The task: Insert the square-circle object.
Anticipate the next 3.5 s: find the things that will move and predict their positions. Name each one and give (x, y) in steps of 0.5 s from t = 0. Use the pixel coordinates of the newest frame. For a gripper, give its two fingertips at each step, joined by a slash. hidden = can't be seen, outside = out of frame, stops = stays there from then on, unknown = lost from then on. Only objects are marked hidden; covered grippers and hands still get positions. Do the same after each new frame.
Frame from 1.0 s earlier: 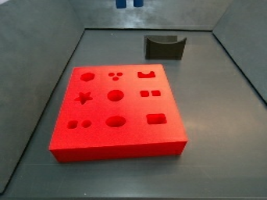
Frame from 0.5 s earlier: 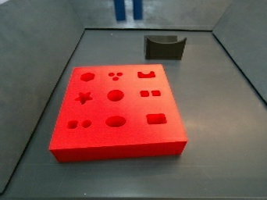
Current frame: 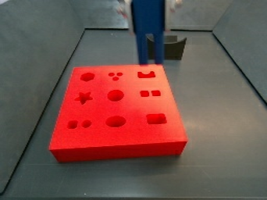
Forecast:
blue two-pronged peg: (149, 26) (113, 68) (76, 81) (74, 87) (73, 92) (68, 98) (63, 101) hidden
robot gripper: (132, 33)/(167, 31) (99, 76)/(130, 73) (65, 90)/(95, 86) (63, 95)/(92, 92) (61, 100)/(90, 97) (56, 106)/(85, 103) (55, 114)/(84, 111) (62, 120)/(89, 117)

